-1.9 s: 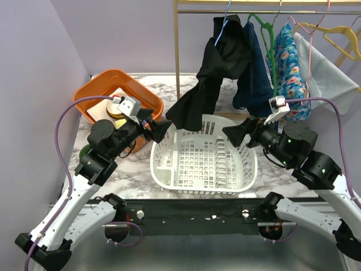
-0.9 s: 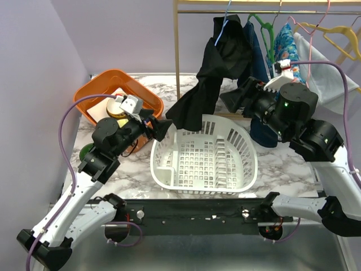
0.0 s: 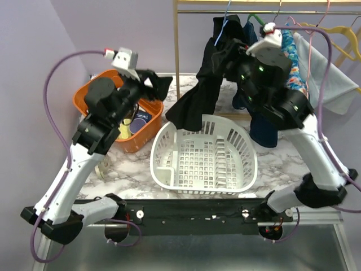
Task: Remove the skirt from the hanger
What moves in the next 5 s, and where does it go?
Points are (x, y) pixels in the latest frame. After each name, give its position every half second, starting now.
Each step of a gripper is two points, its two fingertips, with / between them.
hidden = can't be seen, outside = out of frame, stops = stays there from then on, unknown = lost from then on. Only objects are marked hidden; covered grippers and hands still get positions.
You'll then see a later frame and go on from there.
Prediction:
black skirt: (213, 75) (213, 75) (214, 73) (218, 73) (214, 73) (205, 78) (194, 84) (184, 103) (186, 134) (189, 141) (201, 135)
light blue wire hanger: (222, 35) (222, 35) (223, 33) (230, 34) (227, 31) (219, 33) (208, 40) (203, 62) (215, 96) (218, 102) (235, 95)
blue denim skirt: (255, 86) (255, 86) (254, 86) (257, 87) (259, 87) (261, 85) (264, 83) (262, 83) (259, 83) stops
robot's left gripper: (151, 70)/(172, 76) (196, 55)/(214, 66) (206, 60)/(220, 68) (216, 60)/(216, 60) (215, 50)/(215, 50) (204, 53)/(204, 53) (188, 58)/(188, 58) (176, 85)/(176, 85) (185, 115)/(185, 115) (180, 110)/(187, 123) (156, 106)/(170, 135)
robot's right gripper: (213, 54)/(231, 59) (254, 101)/(270, 98) (253, 107)/(270, 103) (256, 111)/(273, 106) (259, 110)/(275, 106) (251, 108)/(268, 104) (247, 105)/(263, 100) (243, 82)/(256, 75) (205, 79)/(217, 70) (208, 79)/(208, 79) (231, 63)/(231, 63)

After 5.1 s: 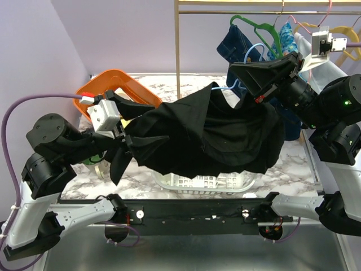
black skirt: (203, 134) (196, 133) (212, 129) (212, 134) (204, 134) (197, 127) (184, 127) (165, 120) (194, 141) (200, 155) (201, 156)
light blue wire hanger: (238, 94) (238, 96) (264, 95) (256, 99) (252, 98) (266, 92) (262, 84) (249, 70) (274, 96) (260, 111) (245, 123)
robot's left gripper: (157, 106)/(171, 135) (164, 121)/(164, 121) (153, 123)/(153, 123) (154, 110)/(169, 137) (168, 117)/(168, 117) (152, 106)/(152, 106) (165, 104)/(165, 104) (159, 81)/(159, 81) (198, 107)/(198, 107) (197, 134)/(202, 135) (186, 120)/(204, 125)
robot's right gripper: (232, 63)/(232, 63) (235, 67)/(235, 67) (269, 65)/(269, 65) (256, 71)/(256, 71) (256, 70)/(256, 70) (311, 72)/(311, 72) (309, 59)/(309, 59) (301, 50)/(301, 50) (334, 75)/(334, 75) (311, 89)/(311, 89) (279, 95)/(279, 95)

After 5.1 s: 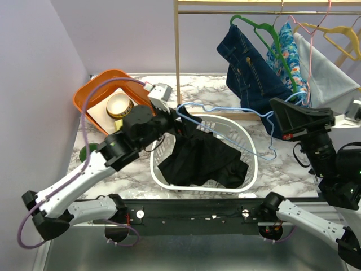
light blue wire hanger: (243, 124) (226, 143) (214, 146) (216, 140) (208, 125) (195, 84) (195, 38) (203, 38) (202, 42) (200, 45) (198, 46)
robot's left gripper: (182, 113)/(201, 119) (149, 108)/(170, 120) (181, 137)/(188, 153) (183, 150)/(184, 151) (180, 141)/(180, 141) (176, 106)/(176, 106) (181, 68)/(181, 68) (190, 67)/(190, 67) (185, 70)/(200, 74) (169, 82)/(193, 92) (161, 107)/(181, 123)
robot's right gripper: (273, 96)/(273, 96) (231, 115)/(231, 115) (213, 117)/(213, 117) (218, 113)/(218, 113) (218, 118)/(231, 104) (270, 118)/(279, 107) (271, 116)/(280, 107) (269, 117)/(277, 109) (265, 116)/(277, 110) (255, 83)/(280, 83) (268, 44)/(295, 44)

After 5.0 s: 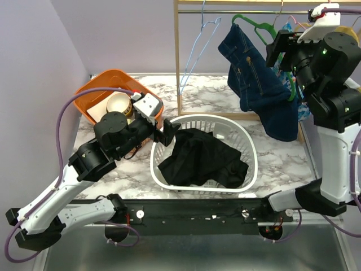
blue denim skirt: (259, 84) (259, 84) (260, 83) (259, 84) (258, 83) (258, 83) (259, 83) (260, 96) (255, 110) (234, 115) (230, 108)
green plastic hanger: (267, 51) (267, 51) (266, 51) (266, 51) (266, 50) (268, 49) (270, 48) (270, 63) (275, 78) (267, 82) (264, 80)
robot's left gripper: (161, 108)/(181, 123) (162, 116)/(180, 133) (163, 116)/(181, 133) (163, 116)/(182, 134) (164, 117)/(182, 134) (164, 117)/(182, 134) (164, 115)/(183, 133) (166, 108)/(184, 127) (184, 106)/(199, 124) (200, 112)/(211, 127) (208, 112)/(218, 126)
robot's right gripper: (268, 44)/(295, 44) (258, 56)/(279, 54) (266, 51)/(288, 48) (265, 49)/(284, 46) (272, 48)/(273, 47) (271, 46)/(271, 46) (277, 43)/(277, 43) (276, 61)/(276, 61) (287, 88)/(287, 88) (288, 94)/(288, 94) (285, 93)/(285, 93)

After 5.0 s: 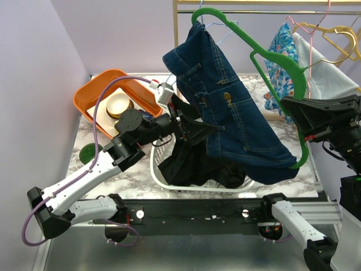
blue denim skirt: (230, 108) (227, 108) (223, 114) (214, 112) (204, 108) (177, 117) (127, 162) (171, 142) (197, 140) (201, 158) (202, 160)
green plastic hanger: (264, 80) (262, 81) (256, 84) (248, 81) (248, 73) (260, 64) (279, 60) (286, 67) (293, 74) (293, 77) (292, 81)
robot's left gripper: (208, 111)/(217, 126) (209, 108)/(218, 125) (211, 115)/(212, 117) (198, 122)/(199, 124) (186, 125)/(187, 126) (152, 128)/(152, 130) (147, 123)/(147, 125) (176, 109)/(176, 112) (205, 124)/(205, 126) (209, 146)/(210, 147) (202, 148)/(203, 148)
robot's right gripper: (285, 93)/(285, 93) (284, 96)/(284, 96) (275, 98)/(275, 98) (266, 80)/(266, 80) (267, 76)/(267, 76) (283, 69)/(283, 69) (294, 65)/(294, 65) (300, 76)/(300, 76) (306, 85)/(306, 85) (307, 88)/(307, 88) (306, 92)/(306, 92)

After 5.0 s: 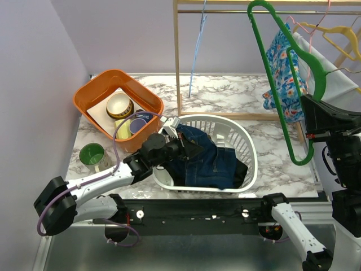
light blue wire hanger: (198, 46) (205, 48) (200, 48) (200, 47) (200, 48) (204, 49) stops
green plastic hanger: (293, 79) (274, 106) (262, 84) (254, 67) (246, 57) (242, 51) (250, 50) (244, 51) (245, 51) (245, 51) (250, 51)
robot's left gripper: (202, 148)/(203, 148) (193, 148)/(204, 148) (186, 133)/(201, 135) (180, 131)/(196, 137) (167, 128)/(185, 142) (162, 130)/(179, 145) (162, 131)/(179, 145) (162, 131)/(180, 146) (165, 132)/(182, 147) stops
robot's right gripper: (307, 91)/(307, 91) (286, 107)/(286, 107) (269, 80)/(269, 80) (264, 59)/(264, 59) (254, 51)/(254, 51) (248, 45)/(248, 45) (250, 47)/(264, 46) (286, 56)/(305, 56) (301, 53)/(321, 55) (304, 61)/(323, 63) (303, 70)/(307, 70)

